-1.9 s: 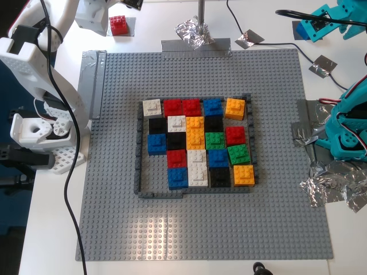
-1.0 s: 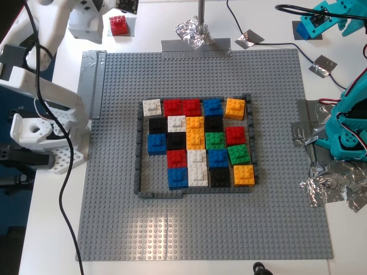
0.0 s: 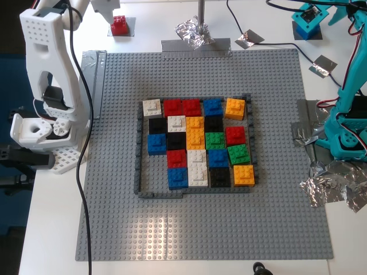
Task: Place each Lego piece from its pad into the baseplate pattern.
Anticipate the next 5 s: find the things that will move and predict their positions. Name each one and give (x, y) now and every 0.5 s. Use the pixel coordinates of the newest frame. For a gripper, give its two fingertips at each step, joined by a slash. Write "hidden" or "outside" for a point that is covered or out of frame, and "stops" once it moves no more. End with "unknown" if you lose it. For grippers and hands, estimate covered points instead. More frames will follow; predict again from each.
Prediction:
red Lego brick: (119, 25) (119, 25) (119, 24) (119, 24) (119, 24) (118, 23) hidden hidden hidden hidden (150, 174)
blue Lego brick: (307, 29) (308, 30) (309, 30) (309, 30) (309, 30) (309, 25) (300, 28) (284, 39) (268, 50) (257, 72) (248, 100)
left gripper: (112, 24)/(116, 11) (114, 25)/(118, 12) (116, 26)/(119, 13) (118, 27)/(121, 13) (118, 25)/(120, 16) (117, 23)/(119, 18) (117, 38)/(120, 33) (117, 61)/(121, 57) (118, 85)/(123, 82) (126, 117)/(133, 115) (140, 155)/(147, 155)
right gripper: (329, 25)/(314, 17) (325, 26)/(312, 20) (320, 28)/(309, 23) (315, 29)/(307, 26) (315, 29)/(307, 26) (315, 23)/(307, 20) (305, 26)/(298, 23) (289, 38)/(282, 35) (273, 49)/(266, 46) (261, 71)/(254, 69) (253, 99)/(245, 98)

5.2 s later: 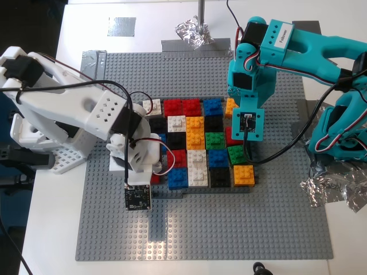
red Lego brick: (150, 174) (155, 180) stops
blue Lego brick: (245, 112) (240, 113) (237, 115) (235, 119) stops
left gripper: (146, 170)/(153, 171) (151, 177)/(158, 177) (153, 180)/(163, 179) (153, 180)/(167, 179) (150, 160)/(164, 159) (123, 70)/(134, 62) (102, 42)/(107, 33) (96, 27)/(101, 21) (97, 33)/(102, 27) (98, 34)/(103, 29) (99, 36)/(104, 32)
right gripper: (249, 111)/(241, 110) (245, 111)/(237, 111) (241, 114)/(233, 114) (239, 118)/(231, 117) stops

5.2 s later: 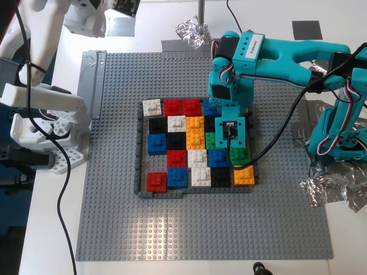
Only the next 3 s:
left gripper: (99, 37)/(104, 33) (100, 38)/(103, 34) (101, 39)/(104, 35) (101, 30)/(104, 26) (105, 28)/(107, 23) stops
right gripper: (239, 119)/(231, 118) (240, 121)/(232, 120) (241, 120)/(232, 120) (242, 120)/(232, 120) (252, 89)/(240, 86) (283, 60)/(272, 54) (319, 33)/(309, 26)

